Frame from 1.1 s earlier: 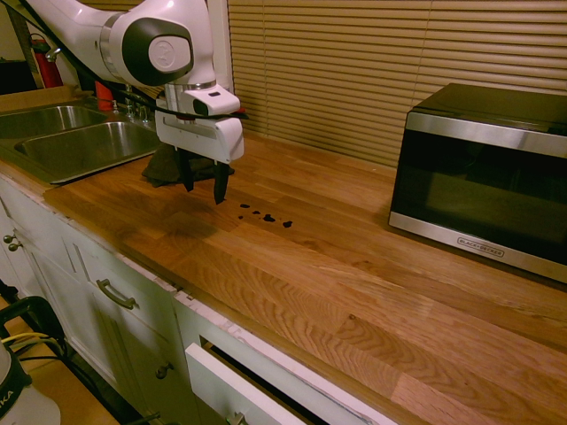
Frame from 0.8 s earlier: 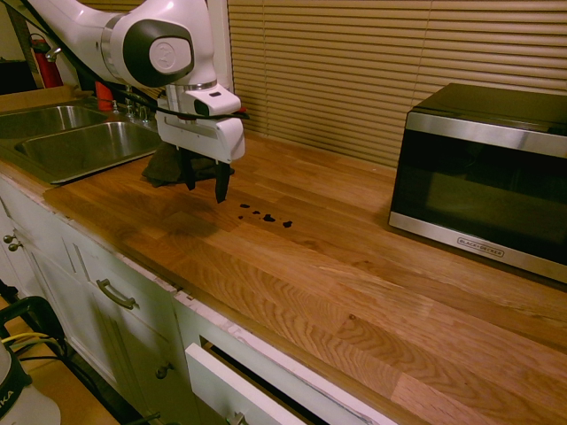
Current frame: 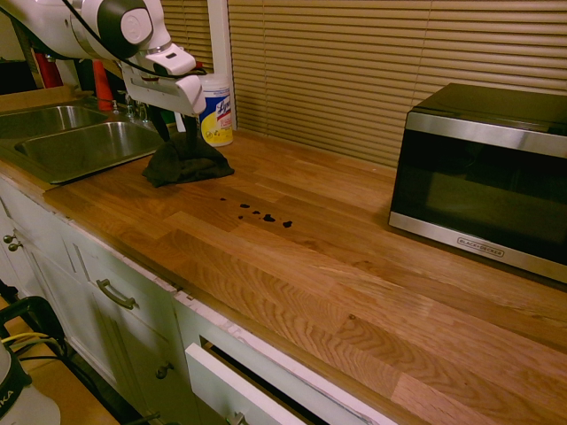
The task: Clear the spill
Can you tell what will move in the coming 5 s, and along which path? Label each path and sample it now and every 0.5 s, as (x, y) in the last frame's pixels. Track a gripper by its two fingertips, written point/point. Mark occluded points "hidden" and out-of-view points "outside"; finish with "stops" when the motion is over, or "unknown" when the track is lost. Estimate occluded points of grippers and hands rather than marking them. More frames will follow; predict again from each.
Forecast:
dark cloth: (186, 163) (186, 163) (186, 163) (188, 163) (189, 163) (200, 170) (218, 183) (236, 196) (251, 200) (267, 204) (241, 194)
robot gripper: (167, 142)/(192, 151) (160, 134)/(183, 143) (162, 143)/(185, 151) (171, 146)/(188, 152) (181, 149)/(190, 153) (196, 158)/(203, 161) (217, 171)/(223, 173) (237, 183)/(243, 186) (246, 185)/(252, 188) (254, 187)/(261, 190) (221, 173)/(229, 175)

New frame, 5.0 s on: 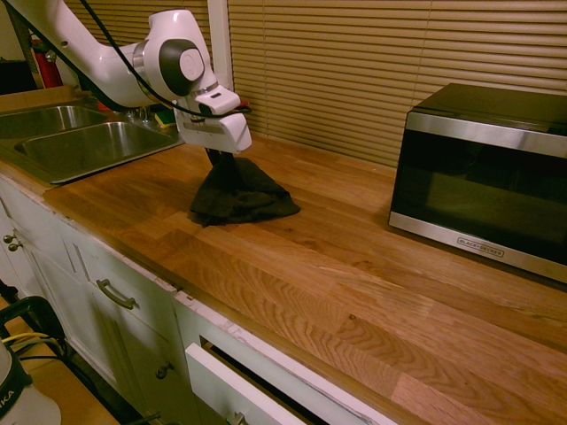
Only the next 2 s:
dark cloth: (241, 194) (195, 173) (178, 166) stops
robot gripper: (221, 173)/(229, 175) (178, 155)/(185, 157) (160, 151)/(167, 152) (159, 153)/(169, 155) (154, 144)/(173, 148)

